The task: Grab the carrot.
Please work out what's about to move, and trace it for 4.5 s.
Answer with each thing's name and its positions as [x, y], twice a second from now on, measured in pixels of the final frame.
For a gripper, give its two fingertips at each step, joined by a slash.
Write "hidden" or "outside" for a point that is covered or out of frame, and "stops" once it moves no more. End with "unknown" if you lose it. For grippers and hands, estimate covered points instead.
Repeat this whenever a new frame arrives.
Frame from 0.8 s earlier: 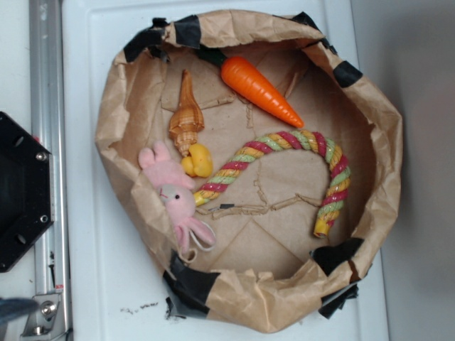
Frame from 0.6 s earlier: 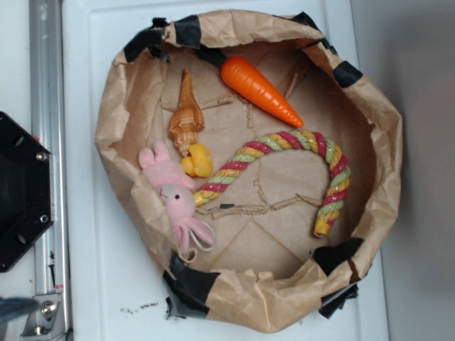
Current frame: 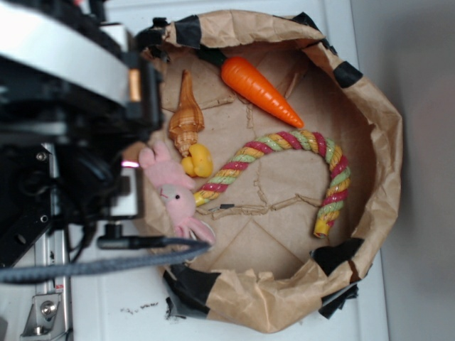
orange toy carrot: [253, 87] [253, 87] [253, 87] [253, 87] [253, 87] [254, 87] [253, 85] [251, 85] [246, 97] [247, 127]
black robot gripper: [119, 151]/[122, 80] [157, 140]/[160, 76] [186, 125]/[192, 63] [208, 117]/[223, 64] [231, 109]/[255, 65] [240, 103]/[266, 65] [240, 98]/[262, 66] [239, 95]/[257, 69] [238, 109]/[253, 80] [242, 143]/[252, 110]

